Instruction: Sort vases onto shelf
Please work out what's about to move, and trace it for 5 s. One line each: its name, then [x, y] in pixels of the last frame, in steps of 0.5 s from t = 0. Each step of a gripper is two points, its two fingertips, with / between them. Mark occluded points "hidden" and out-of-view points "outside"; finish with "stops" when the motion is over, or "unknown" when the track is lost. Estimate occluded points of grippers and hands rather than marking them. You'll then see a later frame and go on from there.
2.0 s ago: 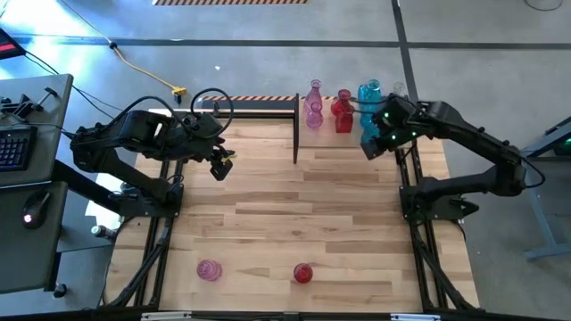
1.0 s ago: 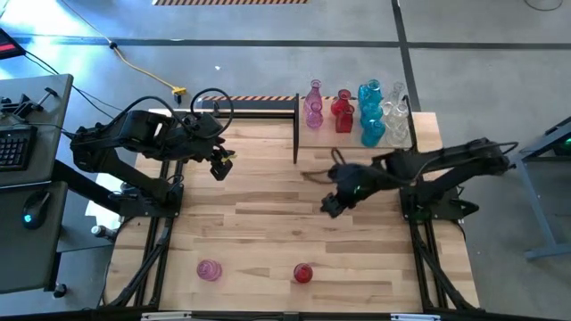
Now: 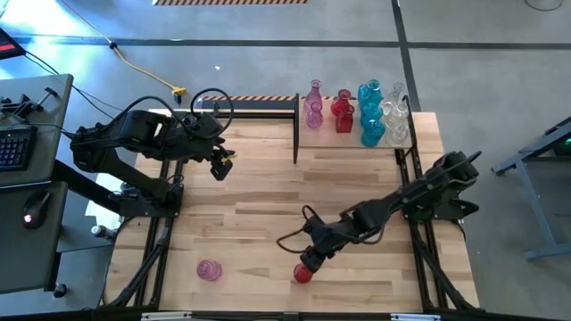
red glass vase: [303, 273] [303, 273] [303, 273] [304, 274] [298, 279] [302, 272] [308, 263] [316, 245] [327, 215] [337, 185] [345, 154]
robot's right gripper: [303, 261]/[307, 257] [304, 270]/[308, 266] [304, 273]/[308, 269] [304, 273]/[308, 270] [307, 271]/[307, 271] [308, 270]/[308, 270] [317, 257]/[317, 257] [323, 239]/[323, 239] [337, 210]/[337, 210] [345, 179]/[345, 179] [353, 147]/[353, 147]

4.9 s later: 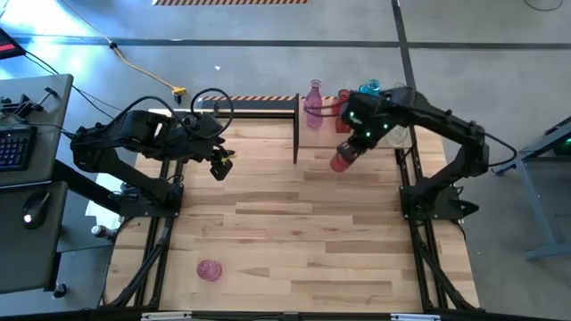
red glass vase: [344, 158] [350, 141] [348, 137] [346, 134] [344, 131] stops
robot's right gripper: [351, 152]/[351, 152] [357, 135]/[357, 135] [356, 130]/[356, 130] [355, 126]/[355, 126] [354, 123]/[354, 123] [353, 124]/[353, 124] [351, 123]/[351, 122] [349, 121]/[350, 120] stops

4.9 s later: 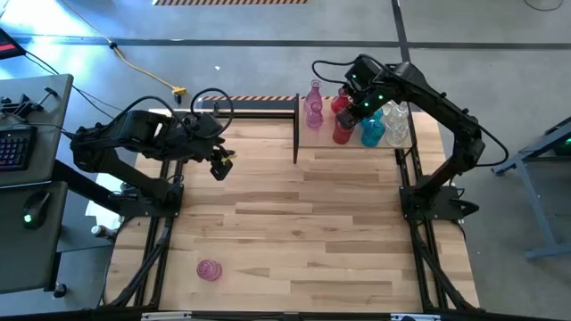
robot's right gripper: [349, 118]/[350, 117] [349, 118]/[350, 117] [348, 118]/[351, 116] [347, 117]/[350, 115] [347, 117]/[352, 113] [347, 117]/[352, 114] [348, 117]/[353, 114] [350, 110]/[355, 107] [358, 116]/[362, 112] [375, 116]/[380, 111] [391, 123]/[394, 118]

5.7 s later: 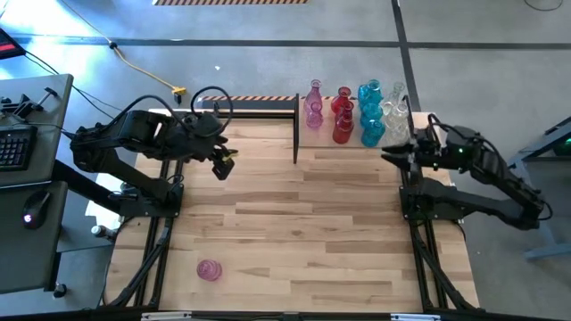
robot's left gripper: [228, 141]/[237, 151] [233, 139]/[242, 149] [239, 136]/[248, 145] [246, 135]/[255, 145] [250, 138]/[259, 148] [233, 156]/[242, 167] [220, 179]/[227, 191] [208, 207]/[215, 219] [201, 237]/[207, 248] [193, 254]/[199, 265] [194, 260]/[201, 271]
robot's right gripper: [380, 154]/[381, 149] [382, 165]/[382, 159] [376, 168]/[376, 163] [365, 170]/[365, 166] [360, 174]/[360, 170] stops

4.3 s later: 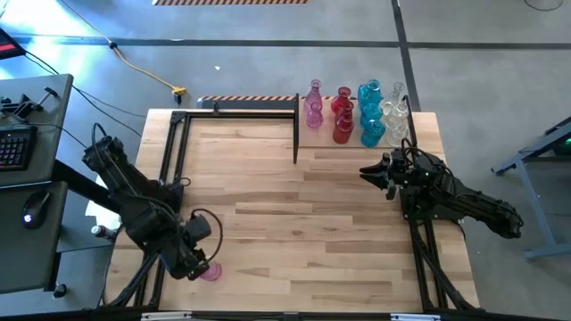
pink glass vase: [209, 270] [209, 270] [209, 270] [210, 271] [211, 269] [212, 267] [223, 255] [237, 230] [247, 204] [254, 187] [268, 176]
robot's left gripper: [195, 247]/[202, 258] [194, 258]/[200, 269] [194, 260]/[201, 270] [196, 259]/[203, 270] [199, 263]/[201, 266] [202, 263]/[202, 263] [216, 252]/[216, 252] [229, 224]/[229, 224] [241, 196]/[241, 196] [244, 180]/[245, 180] [251, 165]/[251, 166]

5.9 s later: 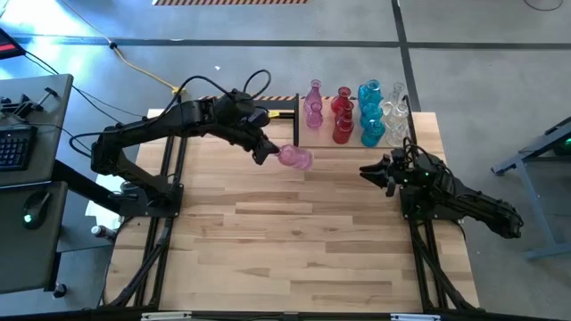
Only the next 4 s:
pink glass vase: [294, 157] [300, 155] [301, 169] [301, 170] [301, 170] [300, 171] [298, 172] [296, 174] [291, 176]
robot's left gripper: [278, 150]/[278, 151] [284, 148]/[284, 149] [284, 160]/[284, 160] [284, 161]/[284, 162] [284, 161]/[284, 161] [284, 161]/[284, 161] [284, 161]/[284, 161] [281, 163]/[281, 164] [277, 167]/[277, 167]
robot's right gripper: [360, 173]/[360, 169] [360, 176]/[359, 167] [360, 178]/[359, 166] [363, 161]/[362, 158] [375, 151]/[367, 149] [410, 141]/[390, 133] [395, 133]/[378, 126] [352, 141]/[345, 126] [327, 156]/[319, 141]

